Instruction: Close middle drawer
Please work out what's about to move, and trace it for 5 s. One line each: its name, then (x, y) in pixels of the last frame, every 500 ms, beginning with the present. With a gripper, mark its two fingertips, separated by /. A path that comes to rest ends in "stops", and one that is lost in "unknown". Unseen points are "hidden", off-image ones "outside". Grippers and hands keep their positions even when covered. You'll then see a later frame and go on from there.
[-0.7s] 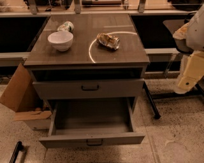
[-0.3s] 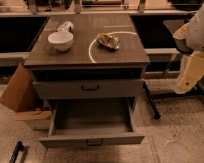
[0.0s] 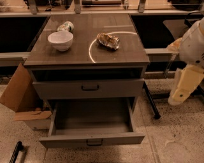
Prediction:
robot gripper: (168, 48)/(173, 103) (149, 83)/(155, 133) (140, 98)/(147, 147) (135, 107)/(142, 155) (128, 116)/(136, 161) (125, 121)/(134, 162) (125, 131)/(135, 162) (128, 146)/(131, 158) (129, 151)/(130, 155) (128, 151)/(129, 153) (127, 145)/(128, 147)

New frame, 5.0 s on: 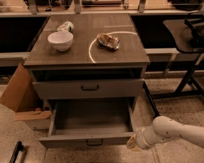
grey drawer with black handle: (92, 124) (92, 122) (92, 120) (92, 118) (92, 116) (92, 115) (92, 113) (92, 111) (92, 109) (92, 107) (92, 107)
robot gripper: (127, 145)/(128, 147) (125, 142)/(126, 144) (123, 139)/(124, 141) (121, 136)/(122, 138) (120, 133)/(121, 135) (119, 129)/(120, 132) (117, 126)/(118, 128) (116, 123)/(117, 125) (115, 121)/(116, 123) (115, 119)/(116, 121) (117, 118)/(118, 120)

